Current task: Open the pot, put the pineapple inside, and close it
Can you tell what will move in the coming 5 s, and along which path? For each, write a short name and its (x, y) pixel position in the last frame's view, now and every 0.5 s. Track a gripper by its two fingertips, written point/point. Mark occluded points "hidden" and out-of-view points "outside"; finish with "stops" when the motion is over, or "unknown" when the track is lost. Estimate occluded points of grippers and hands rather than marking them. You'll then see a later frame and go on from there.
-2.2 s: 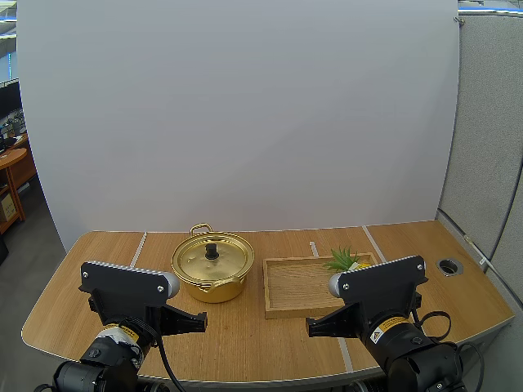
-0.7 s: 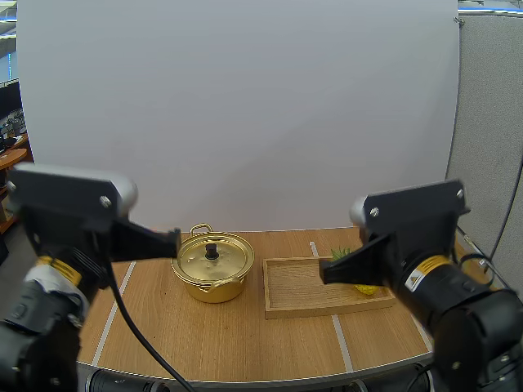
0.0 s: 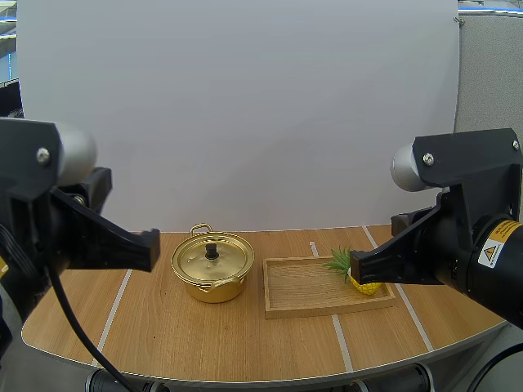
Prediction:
gold pot lid with black knob: (212, 257) (212, 257) (212, 257) (212, 257) (212, 257) (212, 257) (212, 257) (212, 257) (212, 257) (213, 243) (209, 185)
robot's left gripper: (110, 174)/(110, 174) (150, 185)/(150, 185) (130, 176)/(183, 189) (166, 181)/(211, 202) (188, 204)/(221, 222) (199, 213)/(228, 228) (202, 222)/(229, 236) (203, 230)/(228, 244) (204, 236)/(229, 248) (212, 240)/(221, 245) (206, 157)/(217, 162)
robot's right gripper: (402, 222)/(402, 222) (400, 225)/(400, 225) (382, 229)/(434, 218) (385, 229)/(439, 217) (385, 229)/(439, 217) (385, 229)/(439, 217) (385, 230)/(439, 218) (374, 237)/(425, 226) stops

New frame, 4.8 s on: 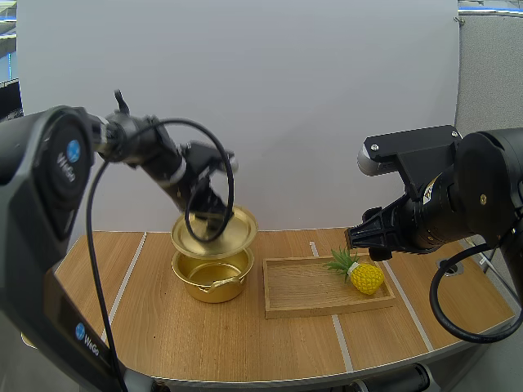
gold pot lid with black knob: (214, 232) (200, 114) (152, 0) hidden hidden hidden hidden hidden hidden hidden hidden
robot's left gripper: (213, 206)/(223, 211) (194, 70)/(207, 76) outside outside stops
robot's right gripper: (374, 236)/(425, 226) (374, 236)/(425, 226) (374, 237)/(425, 226) (367, 251)/(411, 232) (354, 258)/(390, 236) (360, 252)/(392, 228) (367, 262)/(394, 240) (366, 264)/(388, 241) (360, 270)/(380, 249) (358, 278)/(378, 258) (357, 284)/(376, 265)

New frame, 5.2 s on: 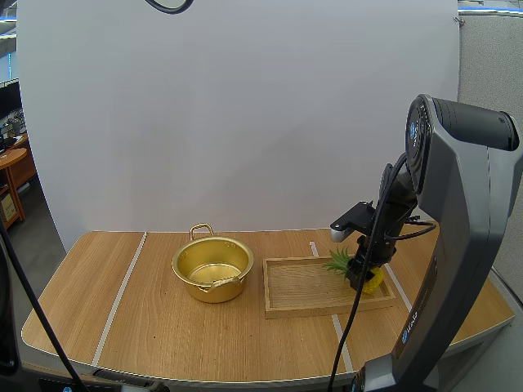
yellow toy pineapple: (358, 273) (346, 247) (335, 221) (269, 223) (236, 224) (216, 229) (216, 252) (214, 264) (216, 268) stops
robot's right gripper: (356, 286)/(376, 267) (356, 289)/(374, 272) (327, 235)/(348, 214) (260, 238)/(283, 216) (219, 235)/(242, 215) (212, 246)/(234, 229) (205, 265)/(226, 248) (208, 279)/(229, 262) (211, 282)/(232, 265) (206, 273)/(230, 256) (202, 217)/(230, 198)

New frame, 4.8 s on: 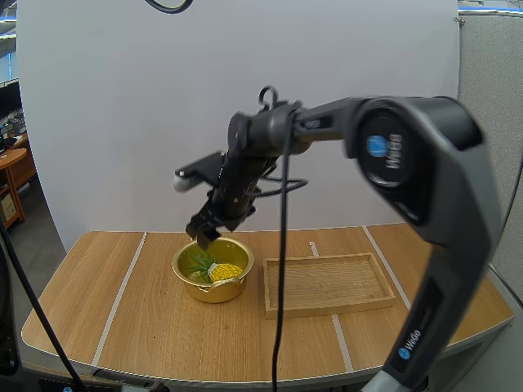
gold pot lid with black knob: hidden hidden hidden hidden hidden hidden hidden (135, 0) (154, 51) (178, 114) (190, 163)
robot's left gripper: outside outside outside outside outside outside outside outside outside/(157, 5) (180, 85)/(192, 93) (192, 181)/(202, 189)
robot's right gripper: (202, 240)/(228, 222) (211, 195)/(243, 173) (238, 173)/(277, 150) (280, 183)/(325, 162) (303, 241)/(351, 213) (333, 240)/(333, 240) (339, 237)/(339, 237) (341, 237)/(341, 237) stops

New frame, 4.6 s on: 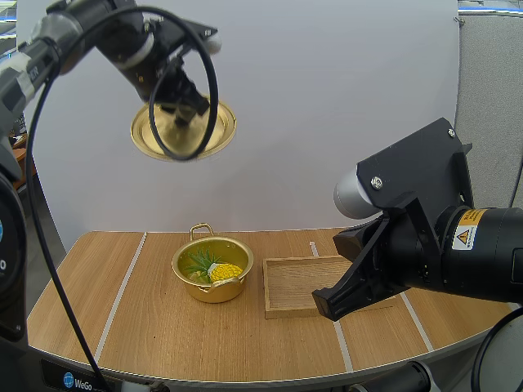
gold pot lid with black knob: (183, 127) (192, 172) (201, 217) (207, 246) (210, 252) (211, 253) (212, 255) stops
robot's left gripper: (183, 105)/(195, 112) (194, 187)/(204, 194) (205, 208)/(214, 215) (209, 230)/(218, 236) (211, 233)/(219, 239) (210, 230)/(219, 236) (213, 237)/(221, 243) (215, 241)/(223, 246) (210, 215)/(233, 231) (195, 137)/(223, 166) (173, 115)/(213, 152)

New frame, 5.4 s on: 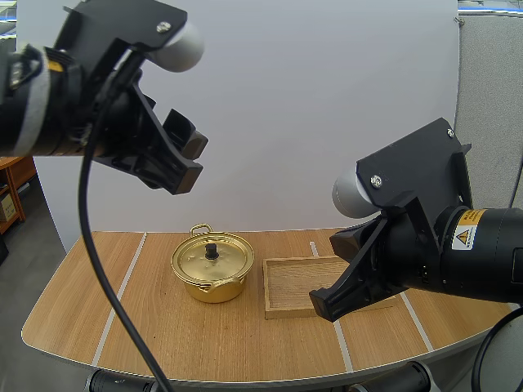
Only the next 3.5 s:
robot's left gripper: (152, 105)/(205, 140) (170, 193)/(184, 202) (175, 244)/(175, 244) (87, 192)/(87, 192) (98, 177)/(98, 177) (141, 229)/(141, 229) (148, 257)/(148, 257) (145, 281)/(145, 281)
robot's right gripper: (340, 237)/(340, 237) (343, 236)/(343, 236) (357, 232)/(357, 232) (360, 193)/(360, 193) (361, 215)/(361, 215) (355, 247)/(355, 247) (351, 271)/(351, 271) (348, 292)/(348, 292)

